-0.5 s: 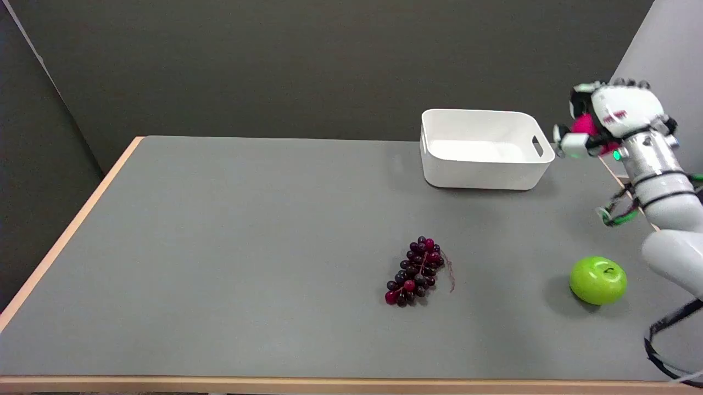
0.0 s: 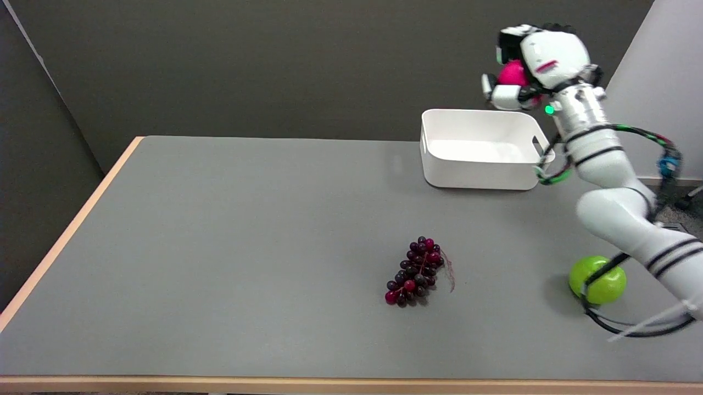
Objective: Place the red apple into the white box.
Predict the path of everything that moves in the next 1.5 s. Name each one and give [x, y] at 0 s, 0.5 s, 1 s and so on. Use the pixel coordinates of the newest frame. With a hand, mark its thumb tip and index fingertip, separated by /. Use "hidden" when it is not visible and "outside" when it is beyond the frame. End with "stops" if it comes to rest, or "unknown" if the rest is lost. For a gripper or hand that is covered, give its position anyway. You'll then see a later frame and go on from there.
red apple: [518, 83] [467, 94] [465, 115] [483, 126]
white robot hand: [485, 77]/[501, 59] [437, 89]/[450, 74] [439, 109]/[450, 97] [458, 115]/[466, 103]

